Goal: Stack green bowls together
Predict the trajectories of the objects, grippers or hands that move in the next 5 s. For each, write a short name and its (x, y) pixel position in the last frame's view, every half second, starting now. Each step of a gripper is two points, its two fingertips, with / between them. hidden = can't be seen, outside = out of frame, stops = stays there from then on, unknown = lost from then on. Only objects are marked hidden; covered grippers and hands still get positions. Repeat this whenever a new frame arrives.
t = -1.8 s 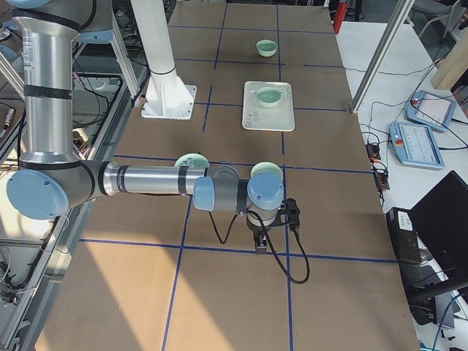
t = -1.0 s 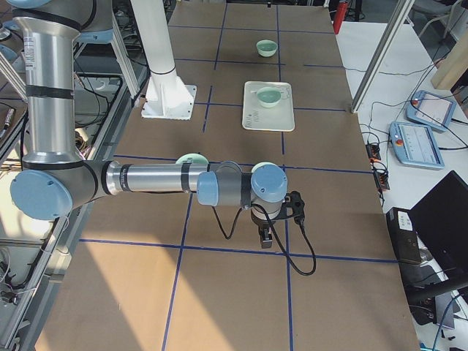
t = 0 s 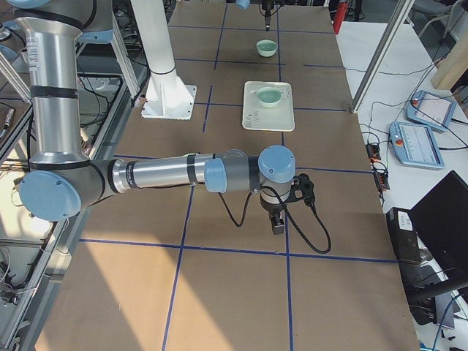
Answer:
light green bowl: (267, 48) (267, 48) (267, 46) (267, 43) (271, 42) (278, 42) (283, 42) (280, 51) (277, 60) (274, 71) (272, 79)
robot's left gripper: (265, 36)/(266, 41) (263, 44)/(264, 50) (261, 47)/(262, 48) (260, 44)/(260, 45) (270, 39)/(270, 40) (276, 41)/(277, 41) (276, 42)/(277, 42) (275, 43)/(276, 43) (269, 58)/(270, 59) (267, 70)/(268, 70) (262, 83)/(262, 83)
robot's right gripper: (269, 202)/(275, 228) (270, 202)/(274, 228) (270, 201)/(273, 227) (272, 190)/(275, 214) (276, 174)/(277, 196) (268, 180)/(269, 200) (263, 183)/(263, 201) (262, 188)/(262, 195) (264, 187)/(264, 188) (273, 176)/(273, 177) (277, 170)/(277, 171)

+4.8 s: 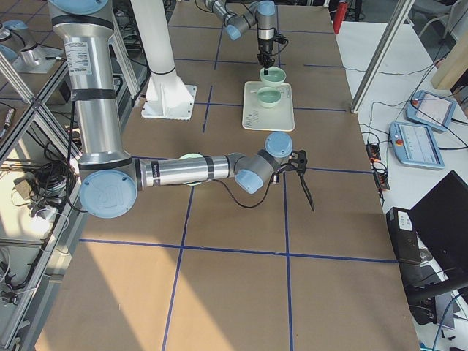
light green bowl: (273, 77) (272, 83) (270, 88) (270, 91) (269, 94) hidden hidden hidden (269, 94) stops
robot's left gripper: (263, 78)/(264, 78) (262, 85)/(263, 85) (263, 85)/(264, 86) (262, 83)/(268, 86) (266, 71)/(275, 76) (272, 50)/(278, 56) (276, 33)/(280, 40) (281, 21)/(284, 29) stops
robot's right gripper: (276, 172)/(276, 173) (278, 169)/(278, 170) (278, 169)/(278, 170) (279, 169)/(279, 170) (285, 157)/(285, 158) (285, 128)/(285, 129) (273, 107)/(273, 108) (266, 95)/(266, 96) (267, 95)/(267, 96) (269, 95)/(269, 96) (271, 91)/(269, 100)

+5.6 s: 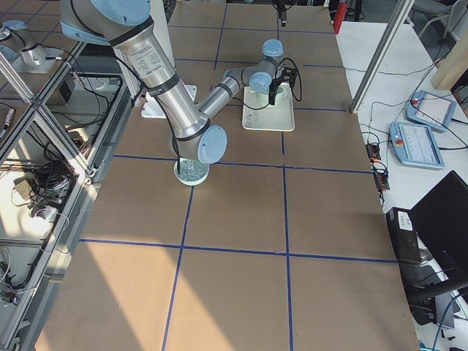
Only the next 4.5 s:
robot's left gripper: (281, 20)/(283, 27) (280, 14)/(281, 21) outside/(275, 5) outside/(265, 0) outside/(261, 1) stops
robot's right gripper: (275, 90)/(272, 104) (273, 107)/(274, 122) (272, 145)/(277, 163) (257, 202)/(264, 225) (252, 229)/(259, 255) (259, 229)/(261, 256) stops

